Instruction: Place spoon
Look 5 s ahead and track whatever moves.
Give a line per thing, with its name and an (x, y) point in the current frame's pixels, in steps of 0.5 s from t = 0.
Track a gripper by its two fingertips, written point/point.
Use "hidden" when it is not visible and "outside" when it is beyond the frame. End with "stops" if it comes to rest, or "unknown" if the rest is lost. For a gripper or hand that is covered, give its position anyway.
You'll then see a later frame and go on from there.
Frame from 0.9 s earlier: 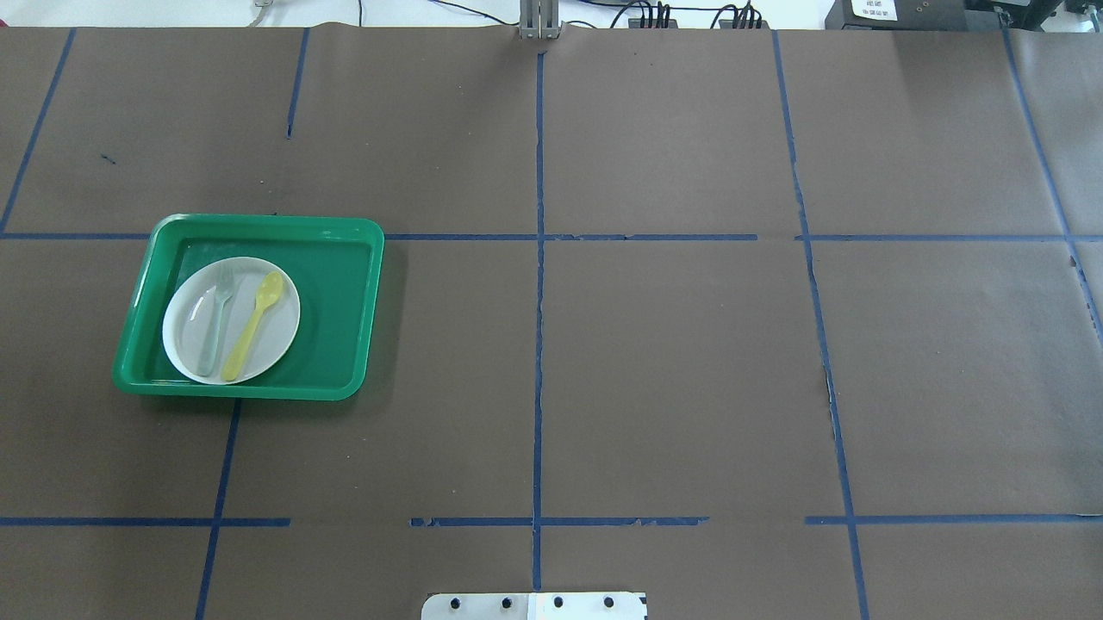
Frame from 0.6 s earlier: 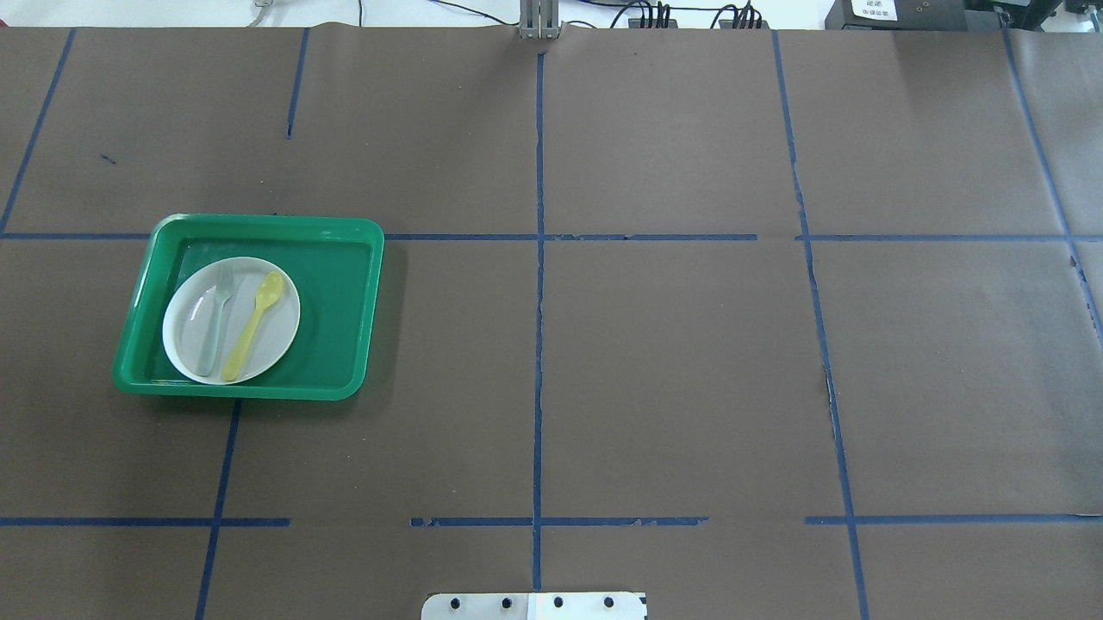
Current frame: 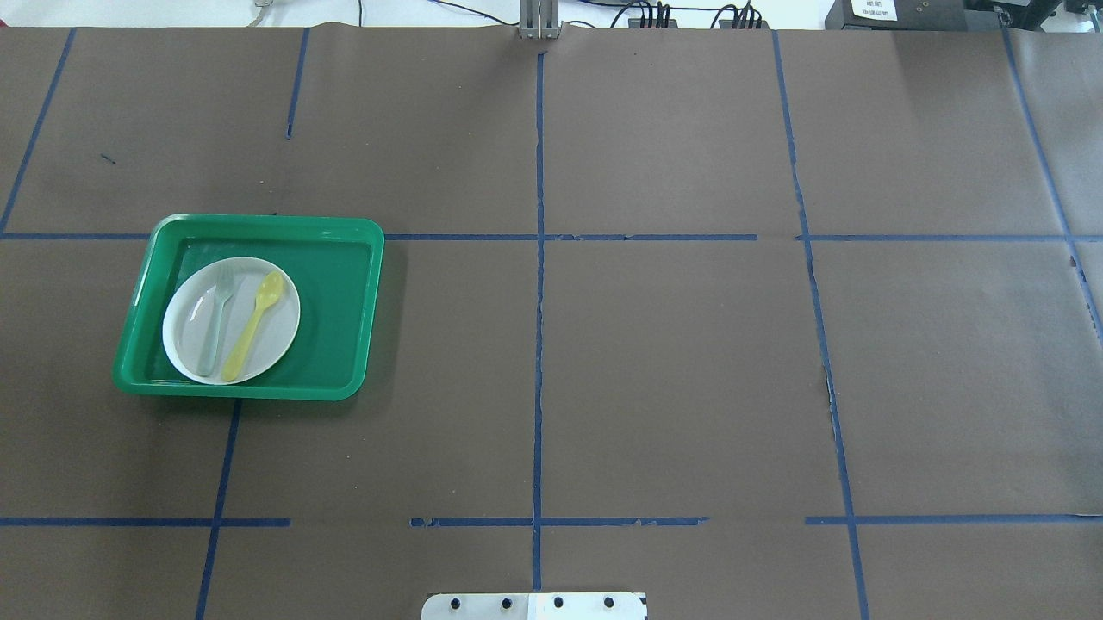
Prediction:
yellow plastic spoon: (255, 322) (255, 322) (255, 322) (255, 322) (255, 322) (256, 322) (257, 323) (262, 319) (291, 311) (321, 313) (325, 311)
robot's left gripper: outside outside/(30, 219) (132, 229)/(184, 250) (193, 266)/(239, 286) (222, 295)/(263, 314) (239, 311)/(276, 328) (257, 320)/(264, 324) (259, 316)/(267, 320) (294, 304)/(303, 305) (318, 310)/(327, 311) (323, 307)/(333, 307)

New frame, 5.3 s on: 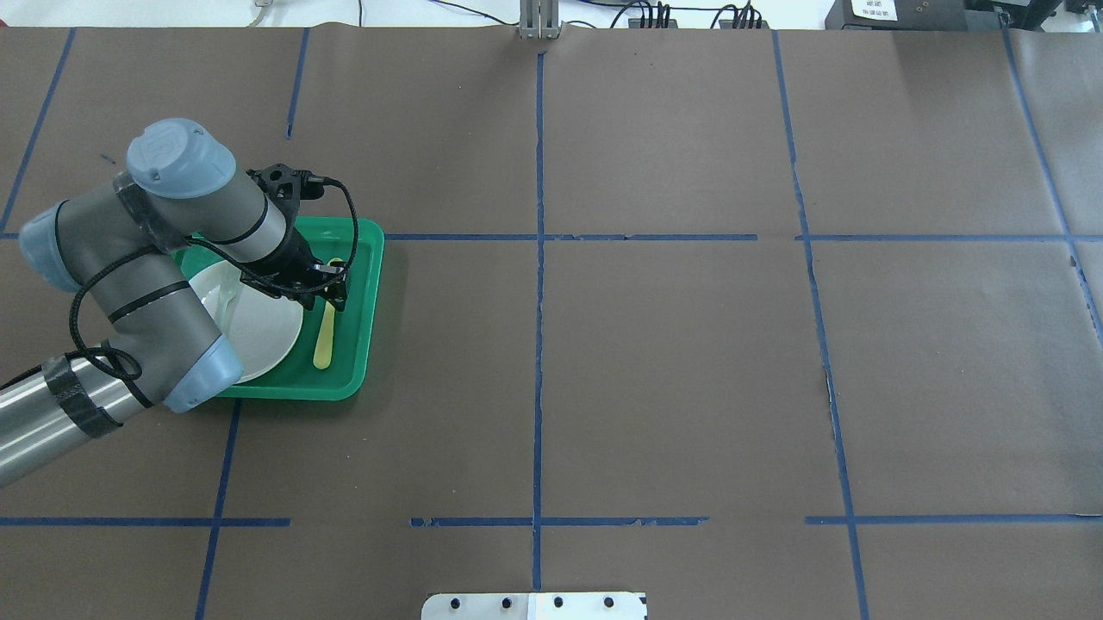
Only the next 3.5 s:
robot's left gripper: (316, 305)/(336, 307) (248, 238)/(309, 237) (85, 171)/(153, 177) outside outside outside outside outside

